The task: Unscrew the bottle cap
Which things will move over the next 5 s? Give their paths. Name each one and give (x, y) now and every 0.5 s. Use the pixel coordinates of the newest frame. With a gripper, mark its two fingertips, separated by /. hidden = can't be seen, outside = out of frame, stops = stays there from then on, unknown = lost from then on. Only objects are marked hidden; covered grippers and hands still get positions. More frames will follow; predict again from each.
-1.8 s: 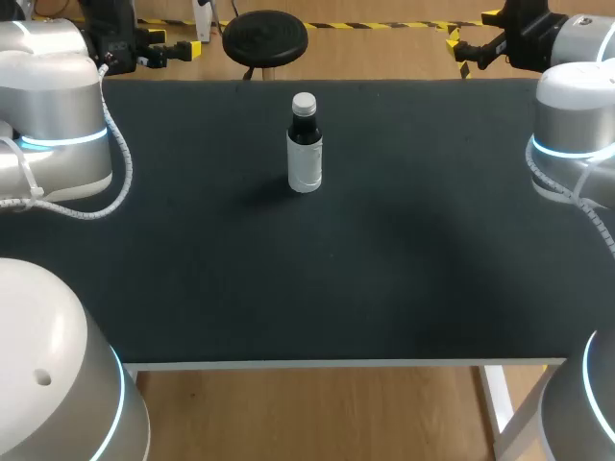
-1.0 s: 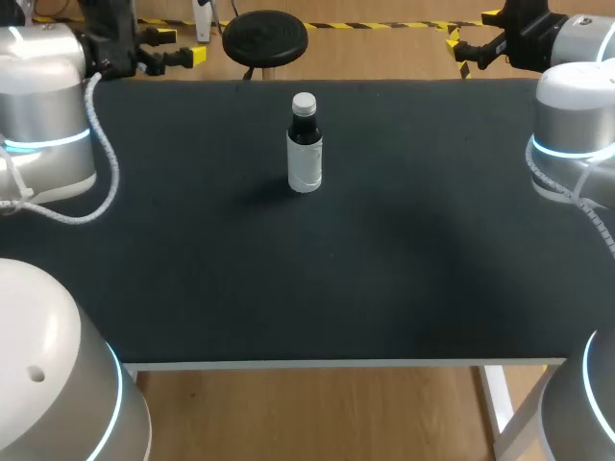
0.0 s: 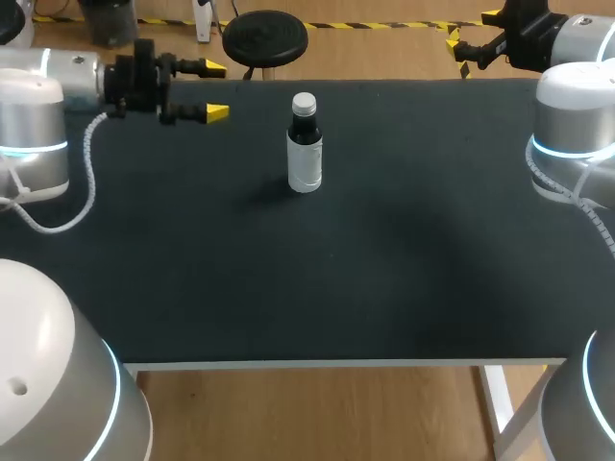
robot's left gripper: (227, 73)/(229, 107) (256, 92)/(257, 124) (282, 101)/(283, 132) (292, 103)/(292, 132) (303, 102)/(302, 131) (309, 106)/(307, 134) (312, 107)/(310, 132) (311, 112)/(310, 125) stops

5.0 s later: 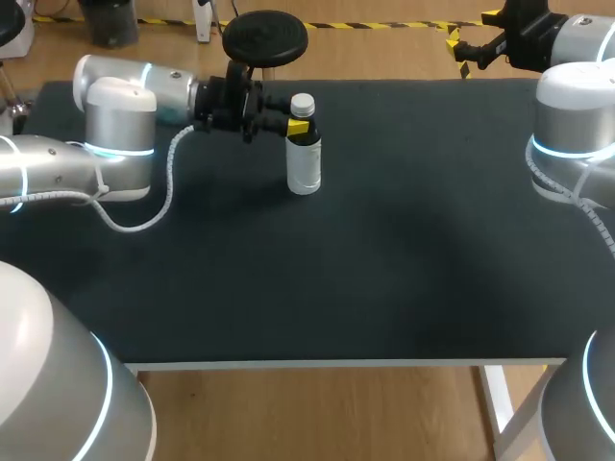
robot's right gripper: (446, 43)/(477, 19) (446, 43)/(477, 19) (446, 43)/(477, 19) (441, 46)/(471, 20) (423, 59)/(439, 29) (406, 65)/(411, 36) (386, 75)/(388, 47) (368, 88)/(367, 61) (367, 85)/(365, 59) (353, 83)/(349, 55) (329, 91)/(326, 65)

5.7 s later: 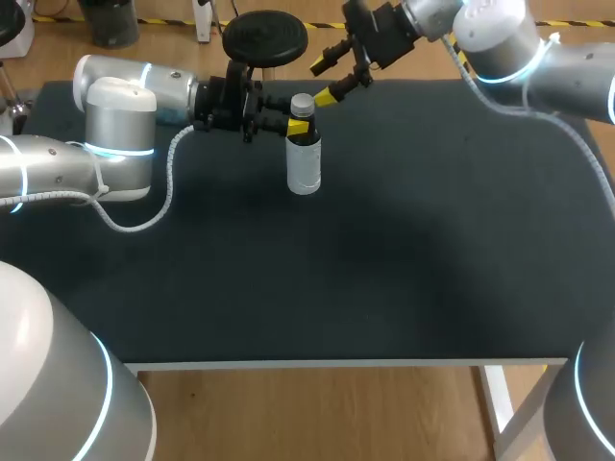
white bottle cap: (303, 105) (303, 105) (303, 105) (303, 105) (303, 105) (303, 105) (303, 103) (302, 103) (303, 100) (312, 93) (321, 85)
robot's right gripper: (312, 103)/(308, 77) (308, 106)/(302, 79) (306, 108)/(300, 83) (301, 111)/(294, 87) (303, 114)/(296, 91) (301, 113)/(296, 98) (302, 111)/(298, 101) (303, 114)/(296, 103) (302, 111)/(291, 100) (302, 108)/(289, 99) (312, 94)/(299, 85)

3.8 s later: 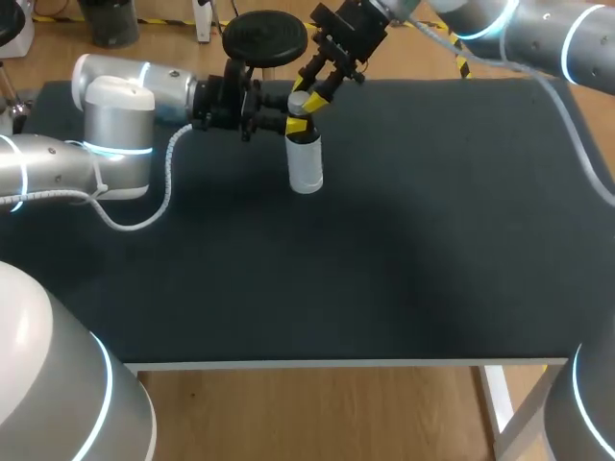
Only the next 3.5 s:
white bottle cap: (300, 103) (309, 96) (318, 88) (335, 84) (381, 95) (391, 109) (401, 122) (404, 133)
robot's right gripper: (302, 111)/(293, 101) (302, 110)/(290, 100) (304, 101)/(290, 92) (340, 94)/(329, 86) (381, 104)/(375, 95) (391, 122)/(388, 113) (397, 127)/(397, 119) (401, 143)/(402, 135)

